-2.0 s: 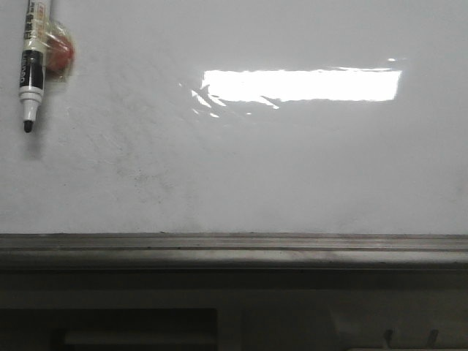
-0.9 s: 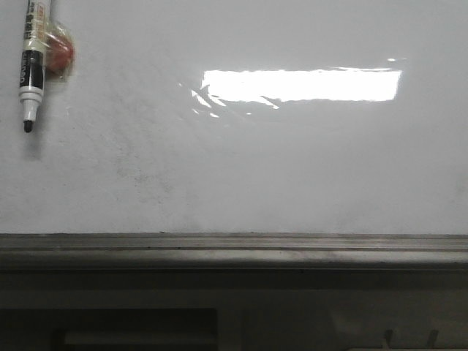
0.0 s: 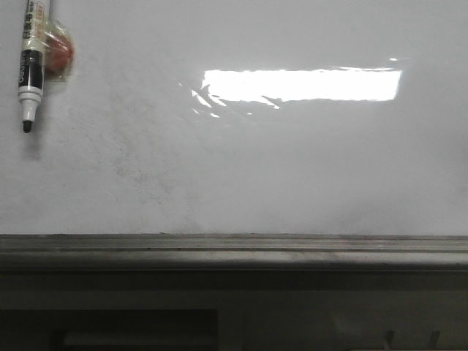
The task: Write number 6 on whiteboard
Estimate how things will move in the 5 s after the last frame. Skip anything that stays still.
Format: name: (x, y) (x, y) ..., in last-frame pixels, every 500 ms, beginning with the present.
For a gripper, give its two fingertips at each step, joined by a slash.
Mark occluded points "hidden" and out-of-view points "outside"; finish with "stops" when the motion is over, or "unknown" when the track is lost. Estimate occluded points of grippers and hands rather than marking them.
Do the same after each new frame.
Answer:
whiteboard marker with taped red magnet: (37, 53) (37, 53) (37, 53) (42, 52) (51, 52) (62, 52) (66, 50) (69, 51) (77, 30) (228, 5) (287, 0)
left gripper: outside outside (0, 33)/(29, 44) (46, 73)/(45, 79) (58, 104)/(49, 96) (47, 129)/(45, 100) (47, 132)/(46, 98) (50, 127)/(48, 96) (72, 89)/(48, 72) outside outside
right gripper: outside outside outside outside outside outside outside (100, 5)/(125, 32) (114, 1)/(135, 8) outside outside

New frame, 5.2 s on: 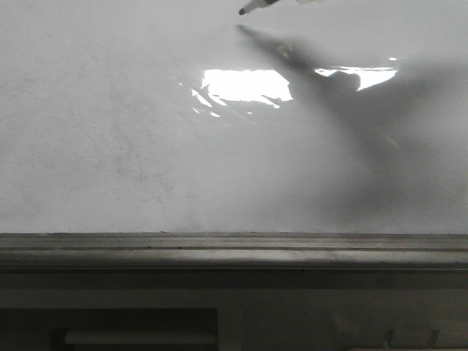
whiteboard marker with taped red magnet: (298, 0) (249, 99) (260, 18) (241, 38) (204, 2) (187, 6) (186, 7) (125, 5) (30, 12) (26, 35) (28, 37)
left gripper: outside outside outside outside outside (195, 35)/(160, 33) (191, 36)/(167, 36) (190, 38)/(168, 38) outside (43, 51)/(24, 61) (59, 41)/(12, 54)
right gripper: outside (272, 75)/(291, 79) (285, 0)/(304, 1) (273, 4)/(294, 13) outside outside outside outside outside outside outside

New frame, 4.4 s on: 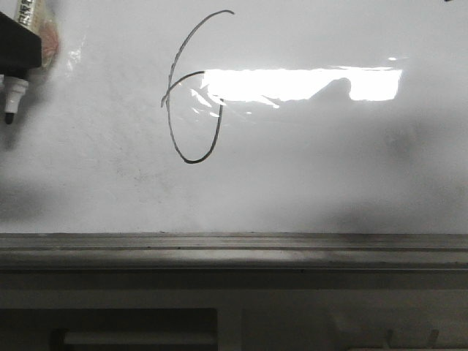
left gripper: (40, 53)/(26, 62) (55, 43)/(14, 56) (71, 33)/(2, 49) outside outside outside outside outside outside outside outside

